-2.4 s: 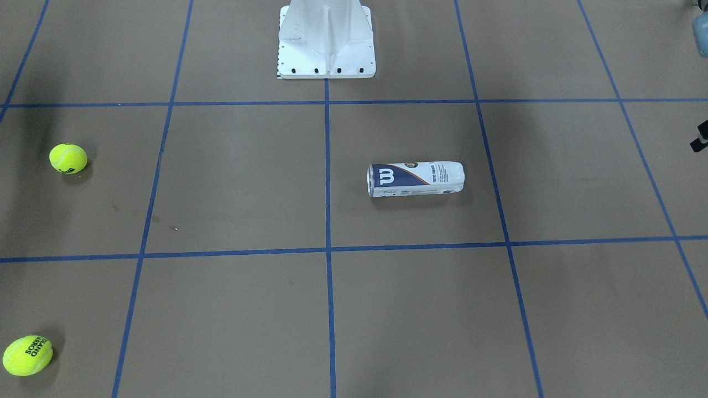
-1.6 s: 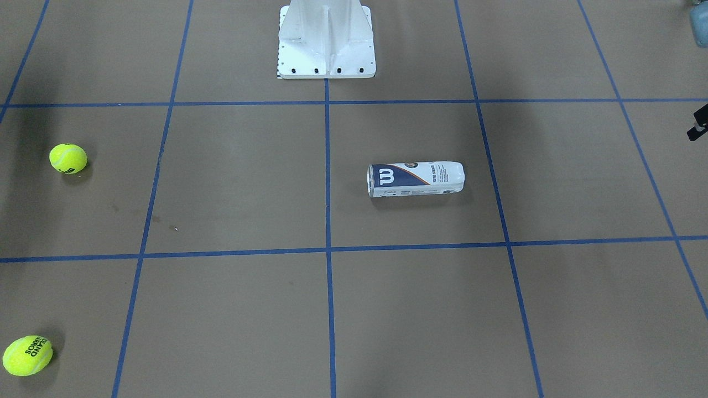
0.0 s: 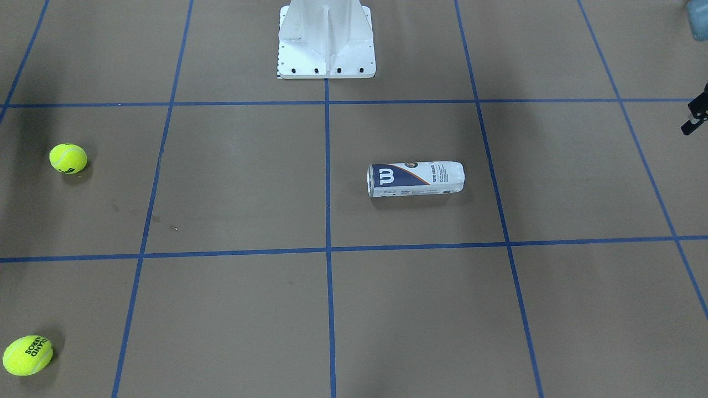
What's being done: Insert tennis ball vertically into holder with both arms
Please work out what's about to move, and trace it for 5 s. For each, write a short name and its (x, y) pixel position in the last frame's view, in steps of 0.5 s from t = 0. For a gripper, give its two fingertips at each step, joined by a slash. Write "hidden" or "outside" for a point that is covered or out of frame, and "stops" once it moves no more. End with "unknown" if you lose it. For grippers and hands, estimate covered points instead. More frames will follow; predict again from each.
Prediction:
robot's left gripper: outside/(684, 133) outside/(673, 138) (678, 169)/(634, 149) (587, 185)/(548, 154) (479, 182)/(453, 145) (429, 187)/(413, 150) (386, 192)/(376, 157) (379, 197)/(371, 165) stops

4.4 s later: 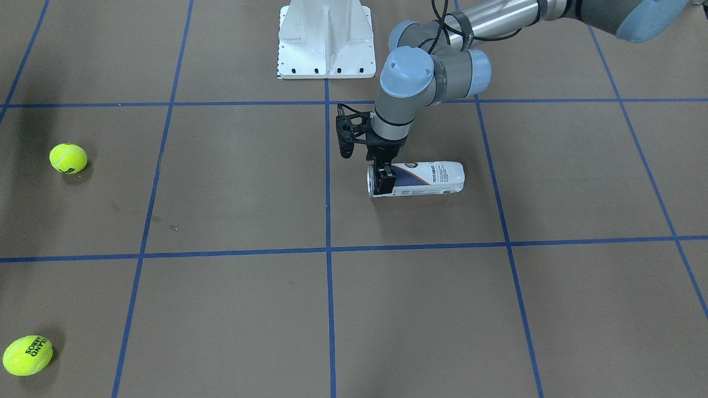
Wilson tennis ball can: (416, 179) (415, 178) (415, 176) (415, 176) (416, 177) (416, 178) (415, 179) (411, 178) (406, 177) (366, 170) (334, 165)
robot's left gripper: (377, 193)/(371, 161) (378, 193)/(372, 162) (374, 192)/(370, 161) (372, 192)/(368, 162) (373, 193)/(369, 163) (374, 194)/(370, 165) (375, 196)/(371, 166) (375, 195)/(371, 168) (365, 192)/(361, 167) (333, 184)/(323, 159) (306, 176)/(289, 147)

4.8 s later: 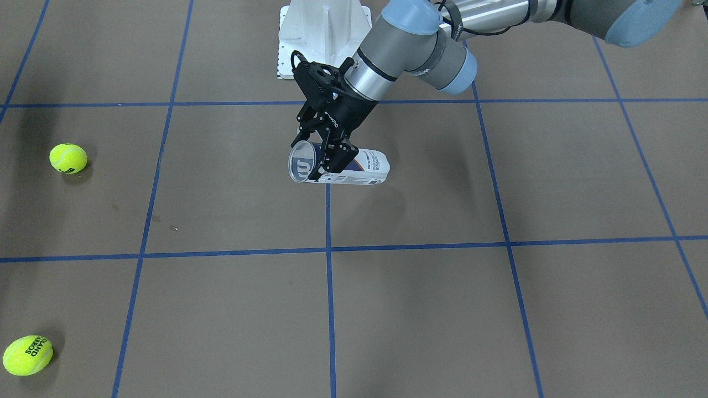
Wilson tennis ball can: (338, 165) (324, 166) (310, 168) (307, 166) (308, 164) (309, 162) (313, 162) (320, 161) stops
yellow tennis ball: (69, 158) (69, 158) (69, 158) (69, 158) (69, 158) (69, 158) (69, 158) (69, 158) (69, 158) (71, 157) (93, 158)
robot's left gripper: (313, 178)/(298, 150) (299, 173)/(278, 143) (302, 174)/(279, 141) (310, 169)/(289, 137) (313, 167)/(292, 135) (313, 166)/(292, 134) (319, 167)/(298, 135) (327, 163)/(308, 132) (333, 164)/(313, 133) stops
robot's right gripper: outside outside outside (21, 174)/outside (72, 163)/(31, 174) (85, 148)/(45, 157) (88, 150)/(48, 158) (89, 152)/(50, 159) (90, 153)/(52, 160) (88, 155)/(60, 160) (103, 157)/(75, 164)

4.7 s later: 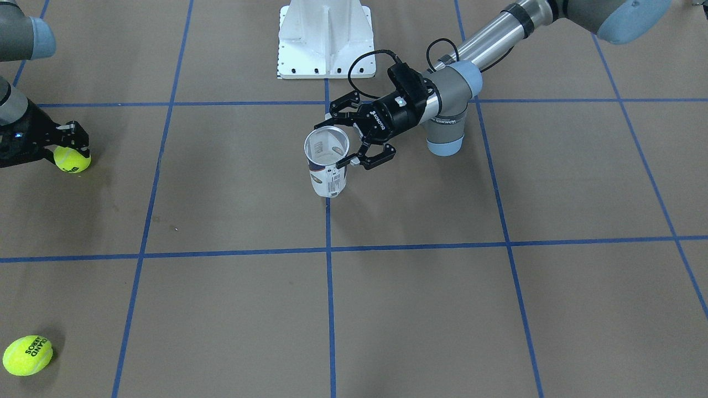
Wilson tennis ball can: (326, 161) (322, 156) (318, 151) stops
yellow tennis ball: (73, 157) (105, 158) (138, 159) (170, 152) (201, 137) (232, 121) (259, 110) (279, 109) (299, 108) (306, 109) (309, 111)
robot's left gripper: (335, 163)/(315, 132) (328, 157)/(310, 127) (323, 147)/(306, 118) stops
robot's right gripper: (91, 154)/(63, 160) (114, 159)/(86, 168) (148, 166)/(121, 174) (195, 143)/(163, 150) (225, 128)/(193, 134) (246, 119)/(215, 124) (283, 107)/(252, 113) (307, 106)/(275, 111) (321, 107)/(289, 112) (327, 109)/(295, 113) (328, 111)/(297, 116)

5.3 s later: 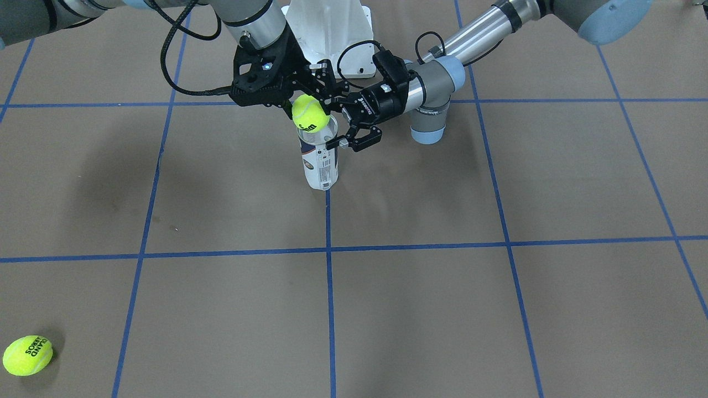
yellow tennis ball: (311, 113) (320, 148) (326, 172) stops
yellow tennis ball: (28, 355) (28, 355) (28, 355) (28, 355) (28, 355) (28, 355) (28, 355) (28, 355) (28, 355) (67, 316) (120, 264)
robot's right gripper: (328, 113)/(296, 117) (334, 112)/(290, 117) (331, 112)/(287, 118) (264, 149)/(219, 150) (148, 242)/(98, 240) (78, 322)/(27, 318) (48, 350)/outside (53, 357)/(3, 351) (52, 354)/(9, 348) (57, 353)/(20, 348) (127, 281)/(91, 274)

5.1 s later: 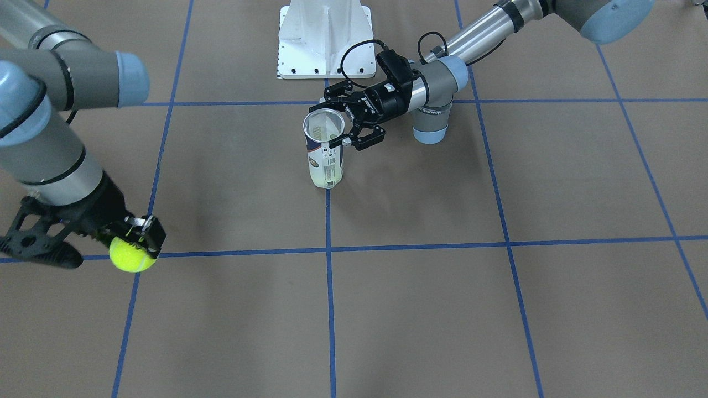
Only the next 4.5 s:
yellow tennis ball: (133, 251) (201, 190) (269, 128) (311, 98) (320, 108) (325, 118) (326, 131) (326, 143) (326, 151) (325, 151)
robot's left gripper: (328, 143)/(310, 114) (328, 143)/(310, 115) (329, 144)/(311, 116) (330, 144)/(311, 115) (330, 144)/(312, 115) (330, 145)/(312, 116) (331, 145)/(312, 116) (332, 145)/(313, 116) (332, 140)/(311, 107) (378, 142)/(350, 109)
robot's right gripper: (156, 252)/(121, 245) (253, 147)/(221, 143) (315, 101)/(284, 100) (332, 100)/(301, 99) (342, 111)/(310, 109) (343, 118)/(312, 116) (343, 119)/(311, 116) (348, 117)/(305, 113) (342, 119)/(297, 115) (289, 139)/(245, 132)

